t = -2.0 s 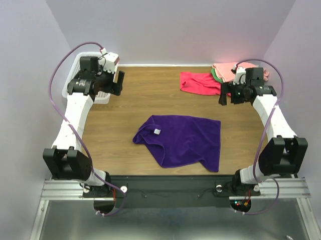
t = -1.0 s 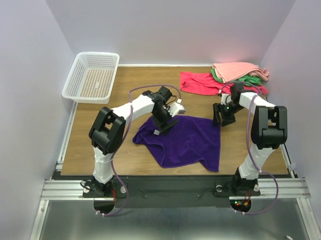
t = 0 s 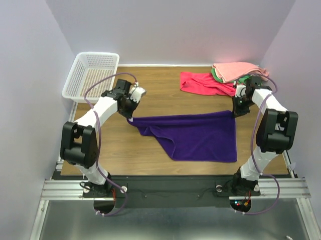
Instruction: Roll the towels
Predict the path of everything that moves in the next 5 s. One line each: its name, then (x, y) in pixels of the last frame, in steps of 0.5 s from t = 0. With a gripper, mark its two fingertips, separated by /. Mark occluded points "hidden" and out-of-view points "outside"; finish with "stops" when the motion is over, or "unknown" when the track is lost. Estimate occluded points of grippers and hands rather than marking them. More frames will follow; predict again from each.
purple towel: (196, 134) (196, 134) (196, 134) (196, 134) (196, 134) (196, 133) (196, 133) (196, 132) (188, 108) (182, 94) (182, 123)
robot's left gripper: (131, 116)/(131, 116) (138, 108)/(138, 108) (129, 100)/(135, 102) (129, 105)/(135, 108) (129, 106)/(135, 109) (131, 106)/(137, 107) (131, 105)/(137, 107) (134, 109)/(134, 109) (129, 76)/(129, 76) (118, 80)/(118, 80) (121, 93)/(121, 93)
robot's right gripper: (232, 117)/(232, 117) (227, 117)/(228, 117) (223, 108)/(232, 108) (221, 112)/(226, 112) (222, 114)/(222, 114) (223, 107)/(223, 107) (224, 107)/(224, 107) (224, 107)/(224, 107) (233, 80)/(233, 80) (244, 78)/(244, 78) (240, 92)/(240, 92)

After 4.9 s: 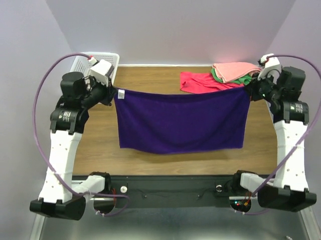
purple towel: (183, 121) (179, 130) (178, 125) stops
robot's left gripper: (118, 89)/(118, 89) (129, 102)/(129, 102) (129, 92)/(133, 93) (120, 94)/(126, 96) (117, 126)/(119, 129) (118, 124)/(121, 129) (119, 123)/(122, 128) (119, 123)/(122, 129) (119, 122)/(122, 128) (119, 132)/(120, 137) (121, 140)/(120, 145)
robot's right gripper: (245, 86)/(245, 86) (229, 106)/(229, 106) (222, 101)/(231, 101) (228, 105)/(238, 102) (233, 138)/(236, 133) (229, 152)/(231, 147) (231, 153)/(232, 149) (229, 142)/(232, 135) (229, 155)/(231, 148) (230, 149)/(230, 149) (228, 144)/(228, 144)

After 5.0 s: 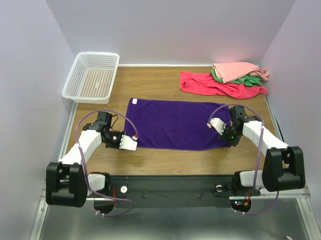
purple towel: (178, 125) (178, 125) (177, 124) (176, 124) (176, 123) (176, 122) (176, 120) stops
robot's left gripper: (121, 140)/(120, 145) (124, 141)/(123, 146) (123, 142)/(123, 142) (121, 139)/(121, 139) (117, 146)/(117, 146) (120, 126)/(120, 126) (121, 108)/(121, 108) (121, 109)/(121, 109) (119, 107)/(121, 109) (116, 101)/(120, 105) (125, 116)/(127, 118)
robot's right gripper: (228, 144)/(228, 144) (228, 144)/(228, 144) (228, 144)/(228, 144) (231, 142)/(231, 142) (234, 145)/(234, 145) (232, 135)/(232, 135) (232, 117)/(232, 117) (230, 112)/(230, 112) (227, 112)/(231, 108) (227, 108)/(231, 105) (223, 129)/(225, 126)

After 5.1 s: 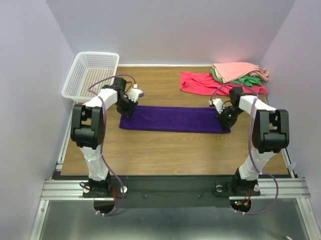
purple towel: (175, 119) (175, 118) (175, 119) (175, 119) (175, 120) (175, 122) (175, 124) (171, 128) stops
robot's left gripper: (129, 117)/(131, 119) (136, 96)/(140, 98) (133, 87)/(138, 90) (136, 102)/(140, 104) (142, 96)/(147, 98) (142, 93)/(147, 96) (143, 97)/(147, 99) (144, 97)/(148, 100) (135, 99)/(140, 104) (165, 145)/(164, 154) (191, 160)/(191, 168)
robot's right gripper: (223, 130)/(225, 128) (215, 144)/(216, 141) (209, 129)/(210, 126) (210, 135)/(211, 132) (201, 144)/(201, 141) (191, 144)/(192, 141) (201, 148)/(202, 145) (191, 161)/(191, 159) (189, 148)/(191, 142) (194, 145)/(197, 140) (200, 137)/(205, 135)

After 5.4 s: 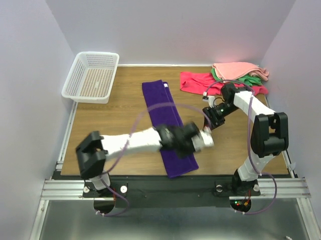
purple towel: (170, 129) (170, 129) (170, 129) (170, 126) (166, 118) stops
robot's left gripper: (185, 147)/(187, 154) (149, 90)/(153, 92) (155, 104)/(158, 105) (158, 100)/(160, 101) (151, 91)/(155, 92) (179, 116)/(181, 122) (180, 156)/(181, 161) (178, 156)/(180, 161) (179, 156)/(180, 160) (180, 156)/(180, 156) (176, 149)/(176, 149)
robot's right gripper: (203, 132)/(208, 131) (196, 112)/(200, 112) (196, 118)/(200, 118) (197, 124)/(201, 124) (191, 128)/(196, 127) (197, 135)/(202, 131) (199, 130)/(205, 128) stops

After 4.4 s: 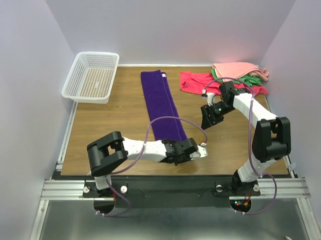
purple towel: (165, 116) (165, 116) (165, 116) (165, 116) (165, 116) (165, 116) (164, 113) (163, 109) stops
robot's left gripper: (180, 156)/(180, 156) (176, 151)/(176, 151) (171, 139)/(171, 139) (180, 148)/(180, 148) (179, 156)/(180, 159) (180, 156)/(180, 156) (176, 149)/(176, 149) (171, 134)/(171, 134) (165, 124)/(166, 127) (157, 102)/(160, 107) (148, 117)/(151, 118)
robot's right gripper: (202, 129)/(207, 127) (201, 130)/(207, 127) (201, 130)/(206, 128) (201, 131)/(206, 128) (201, 131)/(206, 129) (201, 131)/(206, 129) (201, 131)/(206, 129) (201, 131)/(206, 129) (199, 132)/(206, 130) (193, 129)/(200, 128) (183, 135)/(187, 134)

